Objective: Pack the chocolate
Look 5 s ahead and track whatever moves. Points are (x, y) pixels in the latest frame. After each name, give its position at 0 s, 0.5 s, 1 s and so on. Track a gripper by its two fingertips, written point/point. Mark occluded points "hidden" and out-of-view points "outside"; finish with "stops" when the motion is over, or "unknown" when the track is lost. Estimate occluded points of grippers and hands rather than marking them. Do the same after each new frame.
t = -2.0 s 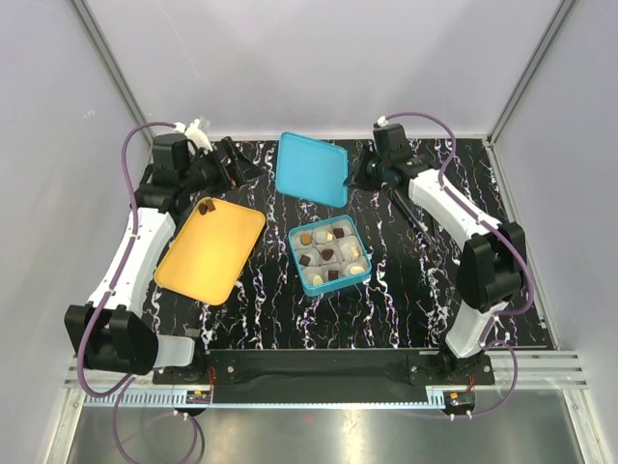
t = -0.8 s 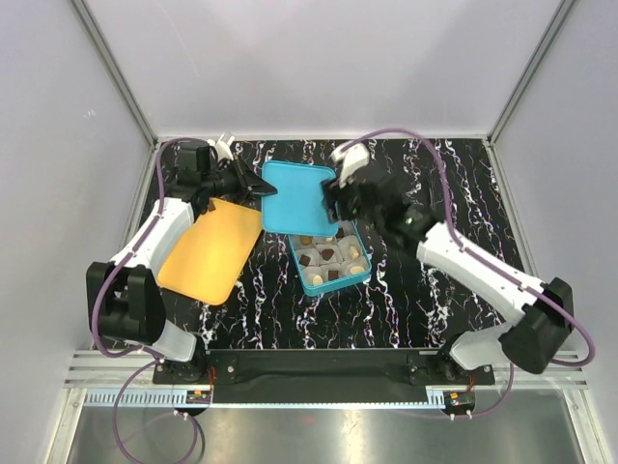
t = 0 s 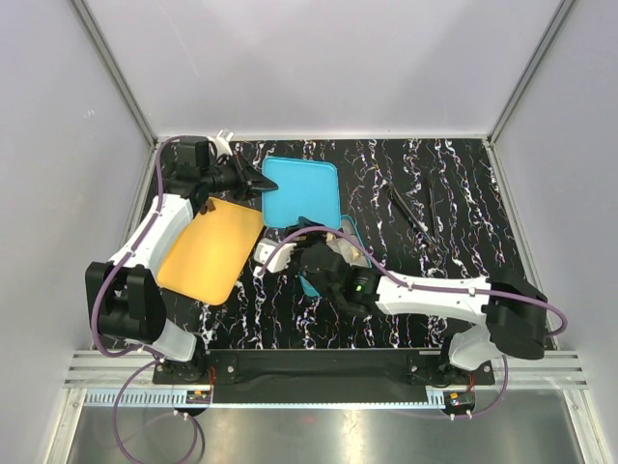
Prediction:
blue square lid: (301, 193) (297, 200) (299, 196) (321, 189) (337, 191) (329, 208) (325, 219) (324, 226) (325, 230) (328, 235) (329, 241)
robot's left gripper: (275, 187)/(276, 186) (272, 194)/(273, 193) (262, 185)/(274, 170) (229, 166)/(248, 151) (233, 186)/(251, 176) (252, 208)/(268, 201) (272, 228)/(286, 221) (286, 231)/(295, 225) (289, 236)/(293, 233) (291, 237)/(294, 234) (290, 244)/(293, 241)
robot's right gripper: (291, 239)/(299, 218) (288, 223)/(289, 219) (289, 215)/(290, 214) (334, 179)/(336, 178) (346, 183)/(348, 182) (340, 195)/(341, 195) (338, 204)/(339, 204) (338, 210)/(338, 210) (336, 216)/(337, 218) (336, 215)/(341, 219) (337, 218)/(342, 223)

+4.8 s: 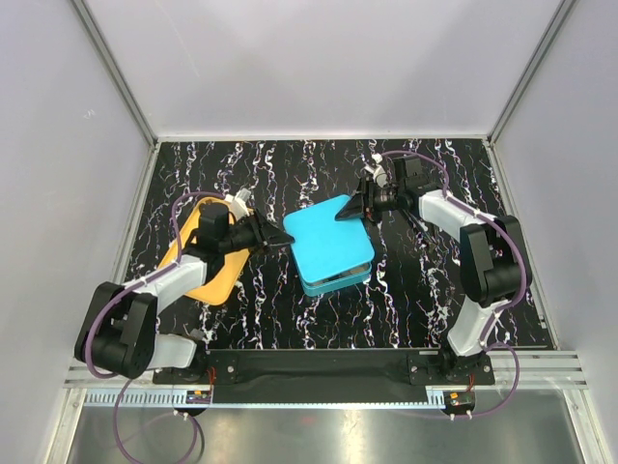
robot's left gripper: (290, 242)/(293, 239) (290, 246)/(293, 243) (287, 250)/(292, 246) (283, 249)/(292, 243) (283, 248)/(293, 242) (285, 249)/(294, 242) (286, 250)/(294, 244) (286, 253)/(295, 246) (290, 255)/(299, 249) stops
robot's right gripper: (336, 218)/(341, 223) (337, 221)/(341, 225) (337, 222)/(338, 223) (337, 216)/(337, 217) (334, 214)/(334, 215) (333, 218)/(333, 219) (332, 222)/(332, 223) (333, 227)/(333, 228) (337, 231)/(337, 234) (340, 231)/(343, 235) (346, 234)/(350, 238)

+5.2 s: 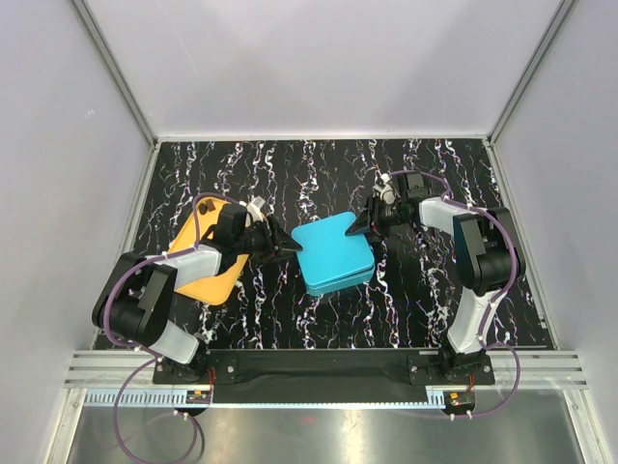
robot's left gripper: (293, 253)/(301, 247) (293, 254)/(302, 248) (293, 254)/(302, 247) (295, 241)/(304, 235) (297, 239)/(306, 234) (298, 241)/(308, 236) (299, 242)/(310, 237) (297, 246)/(309, 241) (303, 259)/(314, 255) (303, 266)/(314, 262) (303, 264)/(314, 260)
robot's right gripper: (347, 234)/(352, 238) (348, 232)/(355, 237) (354, 231)/(362, 236) (362, 232)/(372, 236) (364, 232)/(374, 237) (368, 240)/(378, 244) (369, 245)/(378, 248) (370, 245)/(381, 249) (371, 246)/(381, 250) (371, 248)/(380, 252) (367, 247)/(373, 250)

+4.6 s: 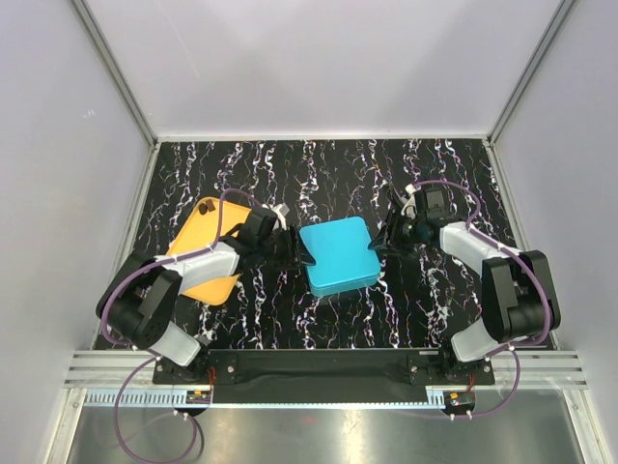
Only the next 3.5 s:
robot's left gripper: (303, 265)/(314, 262) (301, 263)/(312, 259) (291, 229)/(304, 224) (303, 234)/(312, 230) (303, 233)/(312, 230) (295, 228)/(308, 223) (250, 192)/(277, 195) (247, 227)/(275, 231)
robot's right gripper: (370, 247)/(378, 251) (367, 246)/(372, 249) (366, 245)/(374, 251) (369, 234)/(374, 237) (323, 274)/(323, 274) (324, 246)/(328, 247) (378, 203)/(409, 206) (396, 224)/(429, 230)

